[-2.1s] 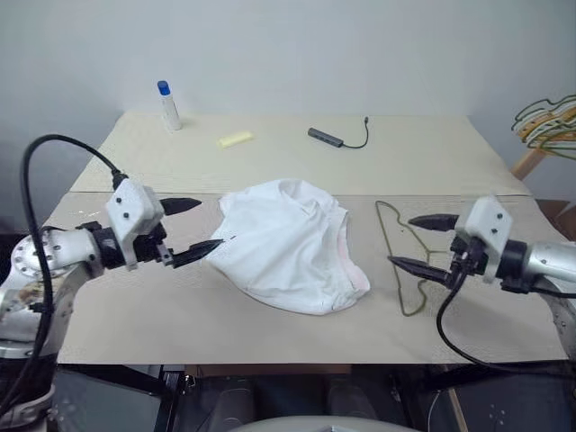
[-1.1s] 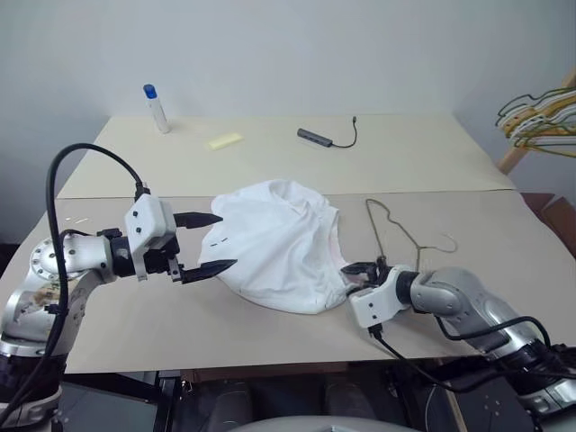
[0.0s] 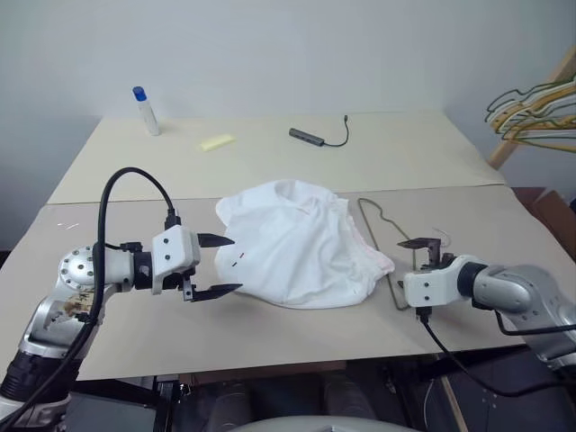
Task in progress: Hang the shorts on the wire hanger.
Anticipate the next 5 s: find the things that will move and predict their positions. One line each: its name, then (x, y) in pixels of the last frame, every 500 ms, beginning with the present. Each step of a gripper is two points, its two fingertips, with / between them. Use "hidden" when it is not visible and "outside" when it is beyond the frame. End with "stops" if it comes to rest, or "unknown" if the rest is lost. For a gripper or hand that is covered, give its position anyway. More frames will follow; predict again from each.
white shorts: (294, 246) (291, 246) (290, 246) (290, 246) (289, 246) (280, 227) (275, 142) (264, 50) (267, 194) (256, 241) (259, 276)
olive green wire hanger: (397, 249) (392, 247) (394, 246) (393, 246) (392, 246) (387, 245) (390, 245) (381, 239) (365, 233) (372, 239) (382, 244)
left gripper: (236, 242)/(243, 284) (234, 246)/(242, 288) (235, 250)/(242, 288) (235, 254)/(237, 276) (236, 258)/(232, 265) (206, 234)/(204, 239) (219, 111)/(219, 117) outside (198, 217)/(198, 223) (177, 314)/(177, 320) (187, 332)/(181, 358)
right gripper: (397, 244)/(398, 283) (366, 257)/(375, 289) (363, 265)/(369, 279) (359, 269)/(364, 278) (356, 272)/(358, 276) (358, 245)/(360, 250) (347, 123)/(347, 129) outside (346, 201)/(347, 206) (342, 252)/(344, 256) (362, 283)/(362, 300)

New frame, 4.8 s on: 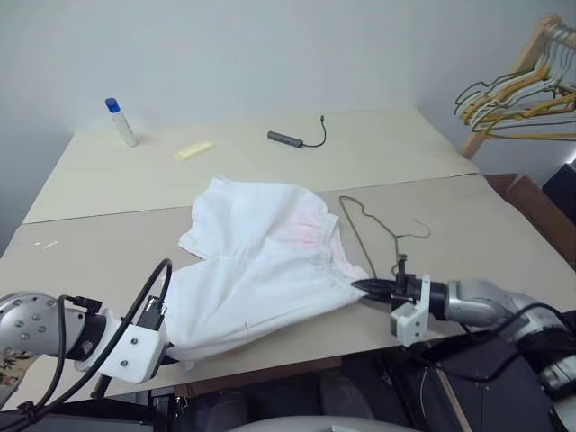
white shorts: (257, 268) (261, 287) (262, 290) (264, 289) (262, 292) (253, 299) (246, 304) (246, 304) (256, 300) (267, 289) (267, 289)
olive green wire hanger: (379, 243) (387, 246) (387, 247) (396, 246) (406, 222) (366, 194) (334, 173) (317, 180) (318, 183) (319, 185) (347, 202)
left gripper: (178, 351)/(178, 358) (200, 303)/(185, 357) (231, 237)/(234, 289) (242, 202)/(256, 248) (252, 185)/(269, 225) (272, 194)/(281, 227) (285, 204)/(289, 226) (268, 212)/(268, 220) (264, 212)/(264, 216) (267, 214)/(267, 218) (256, 184)/(259, 214)
right gripper: (351, 283)/(352, 286) (378, 283)/(377, 322) (399, 279)/(389, 299) (413, 282)/(408, 288) (427, 264)/(427, 269) (403, 214)/(403, 218) (384, 174)/(384, 178) (384, 174)/(379, 197) (376, 175)/(367, 218) (362, 212)/(360, 218) (383, 244)/(383, 248)

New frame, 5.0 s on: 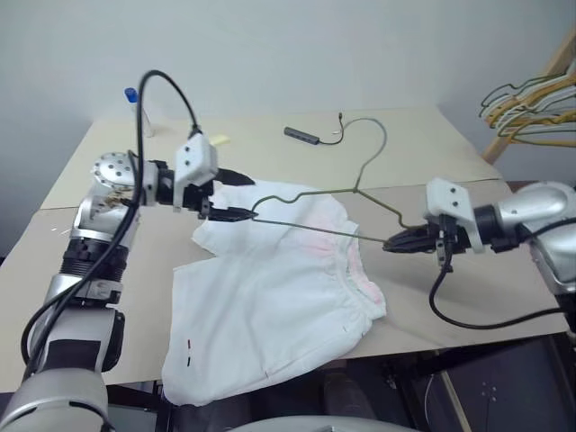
white shorts: (267, 289) (266, 289) (270, 288) (274, 286) (275, 286) (281, 285) (283, 284) (280, 284) (284, 278) (284, 271) (266, 281)
olive green wire hanger: (347, 202) (421, 263) (426, 270) (436, 280) (429, 270) (422, 267) (402, 252) (383, 241) (386, 219) (380, 175) (341, 181)
left gripper: (256, 184)/(259, 214) (246, 188)/(253, 232) (247, 195)/(255, 239) (246, 199)/(255, 243) (246, 203)/(255, 247) (243, 205)/(253, 249) (243, 203)/(253, 248) (241, 203)/(251, 247) (240, 190)/(251, 235) (250, 133)/(263, 183) (287, 162)/(281, 207)
right gripper: (383, 244)/(383, 248) (430, 311)/(430, 314) (431, 318)/(432, 321) (441, 330)/(442, 333) (436, 317)/(436, 320) (432, 314)/(433, 317) (411, 295)/(411, 299) (392, 283)/(392, 287) (398, 265)/(398, 268) (412, 226)/(411, 230) (388, 223)/(387, 226)

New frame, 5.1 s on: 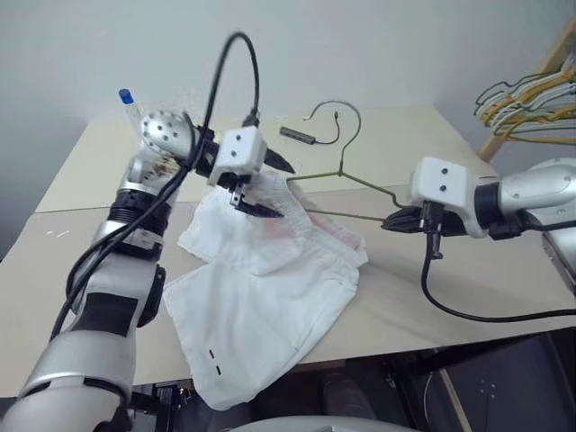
white shorts: (262, 283) (256, 287) (254, 288) (252, 282) (257, 282) (275, 282) (301, 282) (304, 282) stops
olive green wire hanger: (331, 185) (327, 185) (325, 175) (315, 145) (309, 148) (293, 172) (289, 195) (292, 192) (291, 189) (287, 200) (288, 209)
left gripper: (295, 173)/(284, 216) (282, 205)/(281, 208) (275, 203)/(274, 206) (267, 190)/(267, 193) (262, 194)/(262, 197) (250, 211)/(249, 214) (248, 223)/(247, 226) (251, 221)/(250, 224) (251, 222)/(250, 226) (249, 226)/(248, 230) (248, 230)/(247, 234)
right gripper: (382, 224)/(381, 228) (379, 225)/(378, 229) (404, 196)/(392, 223) (401, 244)/(377, 263) (339, 242)/(322, 253) (353, 234)/(352, 238) (381, 225)/(380, 229) (384, 226)/(383, 230) (385, 228)/(384, 232) stops

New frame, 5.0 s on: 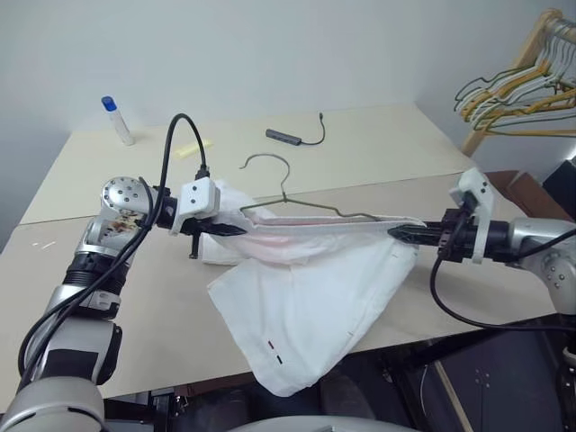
white shorts: (307, 283) (305, 282) (295, 283) (308, 280) (308, 281) (312, 278) (345, 264) (459, 226) (509, 228) (527, 240) (544, 249)
olive green wire hanger: (288, 209) (290, 215) (293, 212) (309, 204) (312, 203) (342, 196) (426, 196) (546, 160) hidden hidden hidden
left gripper: (248, 230)/(247, 234) (247, 229)/(246, 231) (248, 229)/(248, 231) (262, 220)/(261, 223) (262, 220)/(261, 223) (270, 166)/(275, 198) (265, 66)/(286, 91) (277, 63)/(300, 87) (282, 66)/(304, 90) (288, 69)/(307, 94) (292, 72)/(310, 97)
right gripper: (389, 229)/(388, 233) (383, 227)/(382, 230) (388, 196)/(366, 225) (359, 204)/(343, 236) (343, 227)/(341, 231) (361, 240)/(359, 244) (419, 247)/(418, 251) (526, 218)/(526, 221) outside outside outside

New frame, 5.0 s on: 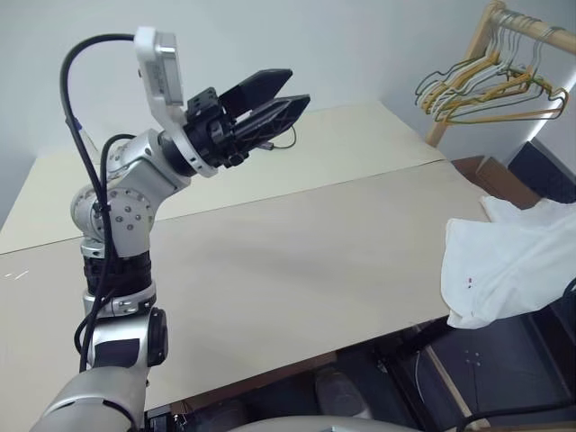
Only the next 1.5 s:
white shorts: (544, 249) (551, 263) (549, 263) (551, 290)
left gripper: (292, 72)/(310, 97) (288, 71)/(306, 97) (284, 81)/(301, 109) (228, 185)/(244, 215)

